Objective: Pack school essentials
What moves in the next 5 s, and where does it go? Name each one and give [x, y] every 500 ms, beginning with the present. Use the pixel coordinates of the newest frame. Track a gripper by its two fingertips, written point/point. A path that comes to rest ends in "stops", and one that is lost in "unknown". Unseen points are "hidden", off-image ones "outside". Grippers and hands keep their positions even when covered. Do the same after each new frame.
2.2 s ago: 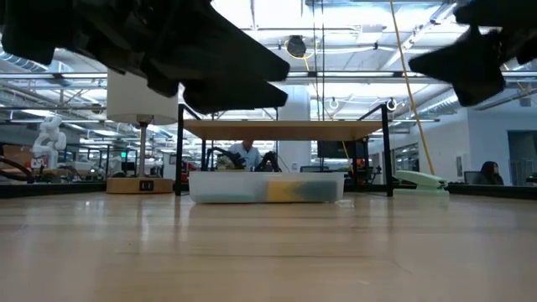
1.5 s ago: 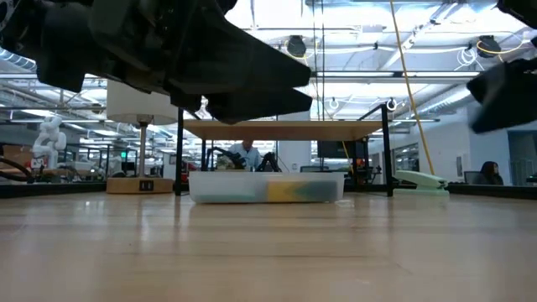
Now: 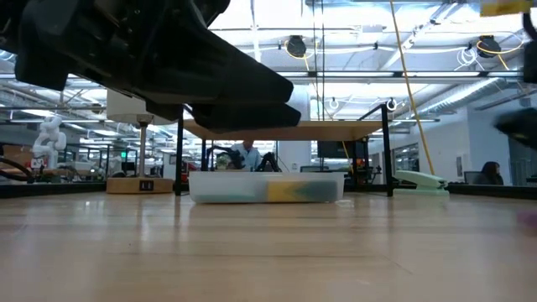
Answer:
purple-handled scissors: [532, 218] [503, 212] [503, 212] [476, 216] [435, 216] [432, 216] [410, 209] [355, 170] [277, 126] [258, 149] [254, 161]
robot's left gripper: [300, 116]/[291, 90] [302, 116]/[295, 90] [301, 116]/[293, 91] [300, 112]/[289, 86] [300, 111]/[290, 86] [300, 112]/[289, 87] [299, 113]/[289, 89] [244, 17]/outside [237, 67]/[239, 70] [228, 80]/[234, 87] [226, 80]/[235, 84]
robot's right gripper: outside [521, 182]/[468, 169] outside/[500, 198] [529, 223]/[466, 207] [467, 191]/[415, 168] [471, 226]/[425, 210] [455, 234]/[440, 230] [380, 179]/[374, 179] [286, 124]/[287, 124] [274, 160]/[275, 160] [267, 161]/[269, 162]

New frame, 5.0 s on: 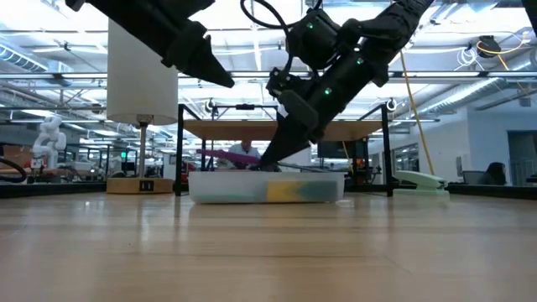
purple-handled scissors: [254, 161] [264, 175] [264, 175] [264, 175] [264, 175] [263, 175] [265, 174] [268, 174] [268, 174] [268, 174] [312, 173]
clear pencil box with purple lid: [267, 187] [272, 187] [272, 187] [272, 187] [271, 187] [267, 188] [263, 189] [266, 190] [266, 190] [266, 190] [315, 186]
robot's left gripper: [226, 80]/[235, 84] [226, 76]/[233, 78] [222, 97]/[231, 98] [204, 135]/[213, 136] [209, 141]/[211, 141] [208, 141]/[209, 139] [208, 142]/[211, 138] [207, 144]/[215, 138] [220, 128]/[228, 120] stops
robot's right gripper: [267, 161]/[269, 162] [272, 171]/[276, 171] [277, 136]/[282, 134] [302, 162]/[306, 158] [304, 169]/[307, 166] [309, 174]/[312, 173] [320, 154]/[319, 155] [355, 139]/[366, 145] [361, 164]/[378, 176] [345, 178]/[361, 188] [337, 164]/[341, 168]

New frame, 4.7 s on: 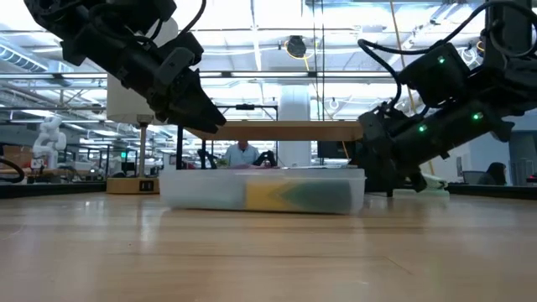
purple-handled scissors: [265, 174] [344, 172] [373, 171] [380, 171] [416, 172] [417, 172] [417, 172] [416, 172] [398, 172] [336, 173] hidden
clear pencil box with purple lid: [263, 190] [350, 183] [354, 169] [361, 165] [389, 161] [388, 162] [388, 163] [388, 162] [375, 157] [323, 152] [305, 176]
robot's left gripper: [219, 130]/[226, 122] [217, 132]/[224, 125] [220, 129]/[228, 122] [275, 136]/[283, 124] [297, 124]/[306, 112] [293, 133]/[302, 122] [293, 133]/[302, 124] [294, 131]/[303, 119] [297, 123]/[307, 109] [298, 119]/[308, 105] [298, 119]/[308, 105]
robot's right gripper: [343, 175]/[354, 183] [334, 152]/[335, 154] [334, 130]/[335, 130] [334, 118]/[335, 118] [350, 108]/[354, 109] [403, 119]/[397, 116] [516, 115]/[485, 128] outside outside/[515, 204] [429, 190]/[416, 195] [415, 105]/[394, 117]

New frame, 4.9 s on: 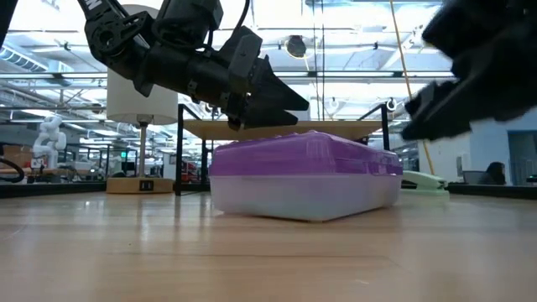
clear pencil box with purple lid: [305, 176] [304, 176] [296, 177] [291, 177] [297, 177] [303, 177] stops
robot's left gripper: [298, 119]/[308, 105] [297, 121]/[308, 106] [271, 167]/[282, 164] [272, 158]/[282, 154] [254, 148]/[260, 146] [253, 161]/[267, 157] [261, 164]/[274, 159] [257, 133]/[267, 123] [251, 144]/[263, 141] [251, 128]/[263, 126] [257, 125]/[270, 118]
robot's right gripper: [426, 127]/[404, 139] [361, 155]/[360, 158] [371, 194]/[371, 194] [361, 155]/[360, 157] [367, 120]/[369, 120] [392, 134]/[395, 143] [391, 127]/[395, 142] [401, 33]/[386, 78] [391, 72]/[387, 108] [387, 66]/[386, 101] [392, 71]/[389, 106]

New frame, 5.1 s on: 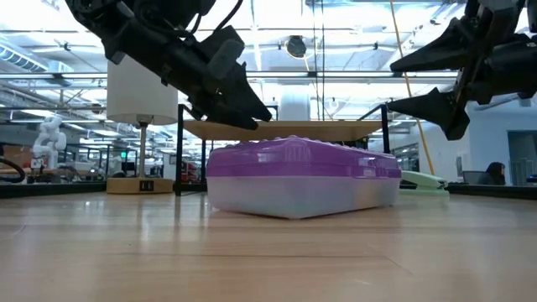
clear pencil box with purple lid: [303, 177] [303, 177] [303, 177] [318, 178] [323, 178] [316, 178] [315, 178] [345, 178] [353, 177] [347, 171] [318, 154]
robot's left gripper: [259, 126]/[271, 118] [250, 100]/[257, 87] [229, 144]/[227, 134] [259, 158]/[256, 143] [267, 161]/[263, 148] [259, 157]/[259, 138] [258, 147]/[268, 127] [285, 171]/[294, 147] [292, 162]/[300, 136] [293, 143]/[301, 117] [297, 105]/[304, 77]
robot's right gripper: [391, 72]/[389, 107] [383, 89]/[390, 119] [396, 117]/[410, 155] [391, 153]/[416, 195] [394, 185]/[423, 223] [394, 188]/[418, 220] [391, 183]/[414, 216] [378, 163]/[395, 197] [371, 147]/[384, 183] [368, 131]/[380, 168] [366, 117]/[374, 153]

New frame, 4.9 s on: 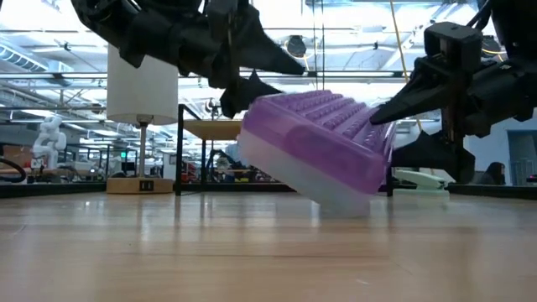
clear pencil box with purple lid: [316, 151] [324, 165] [318, 174] [316, 179] [319, 179] [317, 179] [314, 179] [314, 179] [310, 179] [335, 178] [352, 173]
robot's left gripper: [297, 104]/[305, 75] [281, 134]/[291, 115] [262, 156]/[274, 144] [263, 183]/[276, 173] [264, 182]/[278, 173] [270, 174]/[285, 164] [263, 123]/[275, 105] [258, 147]/[270, 136] [247, 189]/[256, 184] [257, 187]/[266, 181] [266, 190]/[276, 184]
robot's right gripper: [366, 117]/[374, 154] [358, 113]/[367, 147] [366, 148]/[383, 178] [368, 155]/[396, 196] [351, 93]/[362, 137] [353, 153]/[363, 172] [353, 91]/[356, 118] [375, 139]/[394, 175] [357, 161]/[382, 198] [355, 122]/[370, 173] [360, 150]/[380, 193]

